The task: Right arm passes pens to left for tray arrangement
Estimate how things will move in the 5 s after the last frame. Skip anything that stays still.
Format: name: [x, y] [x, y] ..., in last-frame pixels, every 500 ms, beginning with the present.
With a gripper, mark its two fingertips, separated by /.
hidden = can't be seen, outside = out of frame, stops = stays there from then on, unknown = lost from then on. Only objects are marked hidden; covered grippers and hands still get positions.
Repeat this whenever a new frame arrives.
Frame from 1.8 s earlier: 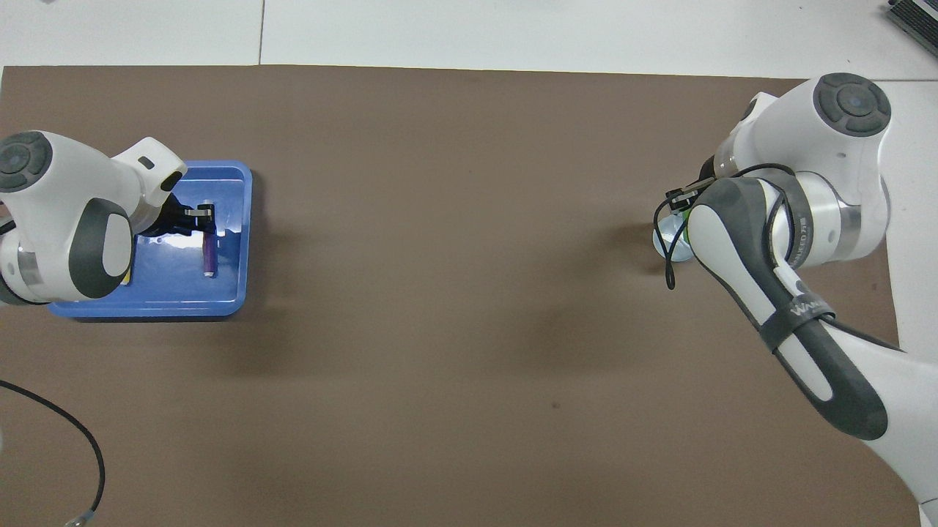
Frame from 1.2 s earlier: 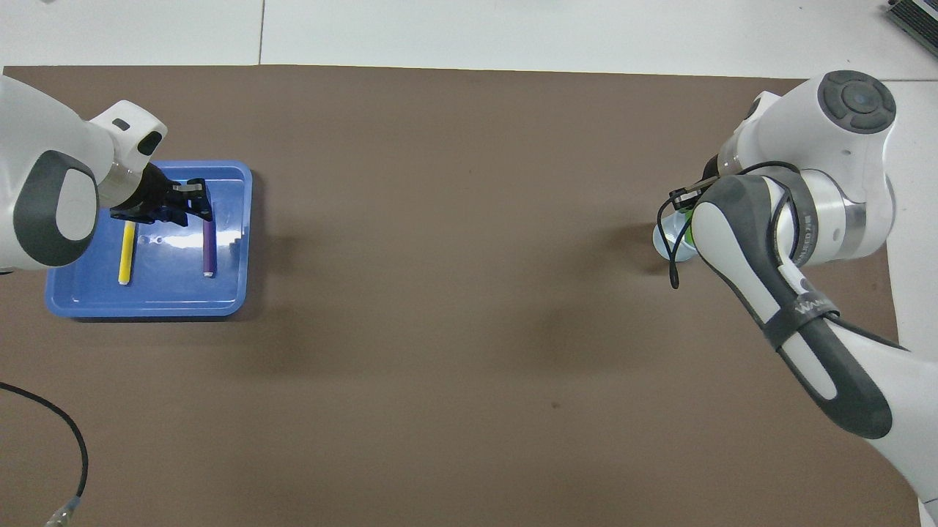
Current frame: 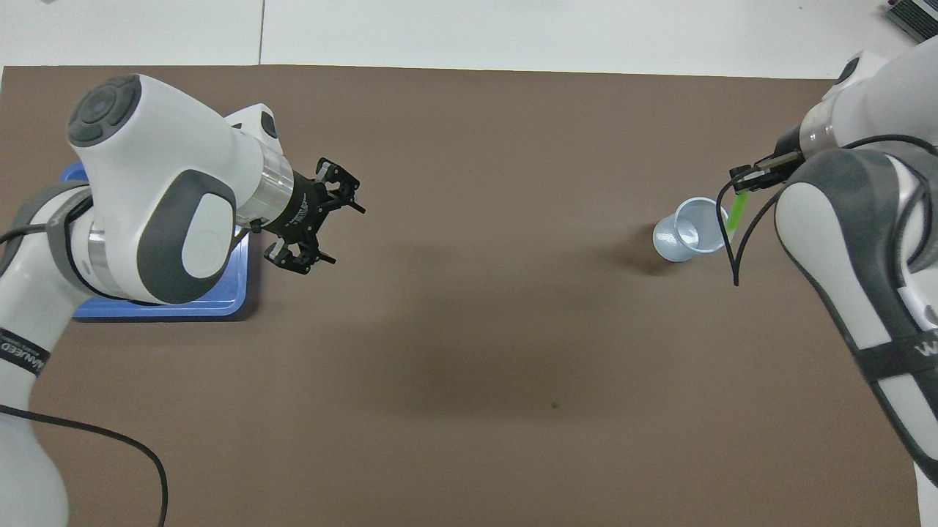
green pen: [731, 222] [715, 225] [598, 234] [548, 223] stops
robot's left gripper: [373, 211]/[347, 265] [394, 218]/[380, 279] [441, 223]/[448, 285] [471, 235]/[498, 293] [481, 204]/[527, 253] [515, 204]/[556, 255] [524, 206]/[554, 247] [536, 214]/[553, 237] [537, 214]/[554, 238] [537, 217]/[545, 228] [541, 223]/[548, 234]
robot's right gripper: [756, 183]/[745, 186] [717, 194]/[705, 193] [625, 204]/[615, 197] [583, 199]/[573, 191] [577, 199]/[568, 190] [577, 200]/[568, 192] [577, 201]/[568, 192] [577, 201]/[568, 192] [577, 201]/[568, 192] [577, 204]/[568, 195] [607, 202]/[576, 173]

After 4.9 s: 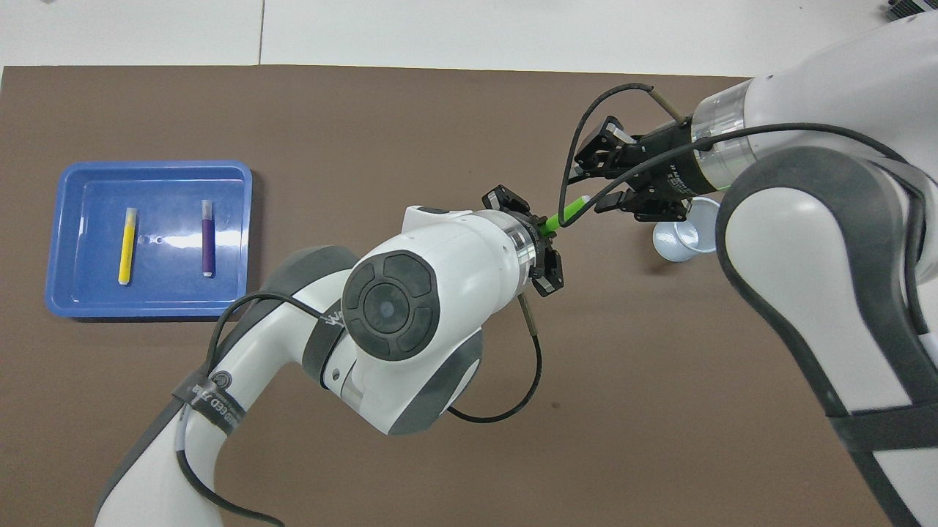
green pen: [550, 224] [523, 232] [439, 220] [344, 220] [249, 223] [185, 237] [140, 239] [161, 232] [157, 240] [161, 240] [166, 241]
robot's left gripper: [541, 221]/[548, 232] [514, 226]/[518, 238] [433, 212]/[433, 224] [342, 209]/[337, 221] [257, 209]/[248, 217] [184, 236]/[173, 237] [143, 235]/[133, 235] [168, 228]/[158, 229] [163, 237]/[153, 237] [168, 236]/[158, 237] [170, 236]/[157, 237]
robot's right gripper: [597, 203]/[571, 178] [711, 189]/[658, 159] [844, 203]/[778, 196] [855, 208]/[785, 204] [850, 216]/[779, 212] [862, 217]/[791, 211] [878, 250]/[807, 247] stops

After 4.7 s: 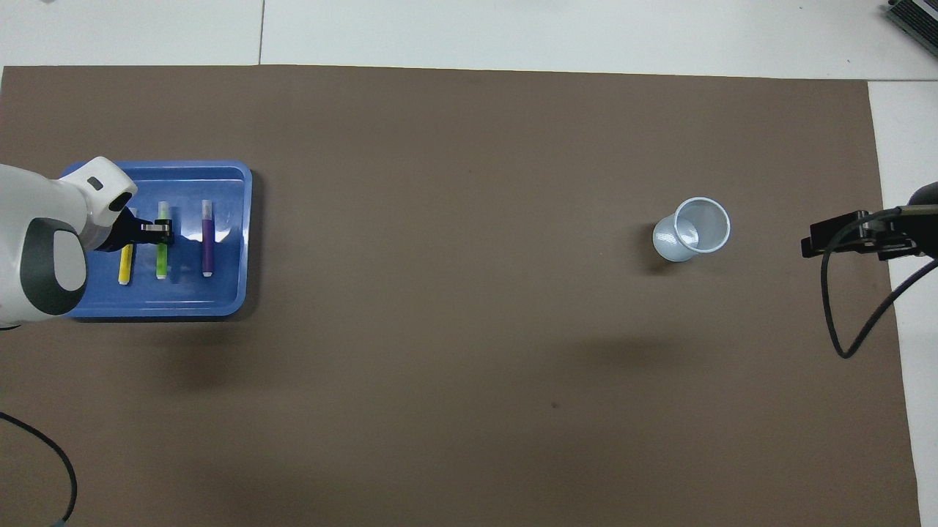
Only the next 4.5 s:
robot's left gripper: [169, 236]/[159, 237] [170, 236]/[157, 237] [157, 216]/[143, 217] [153, 217]/[133, 219] [130, 251]/[79, 257] [98, 292]/[19, 305] [133, 305]/[52, 310] [155, 286]/[78, 291] [159, 276]/[84, 280] [158, 271]/[82, 275]

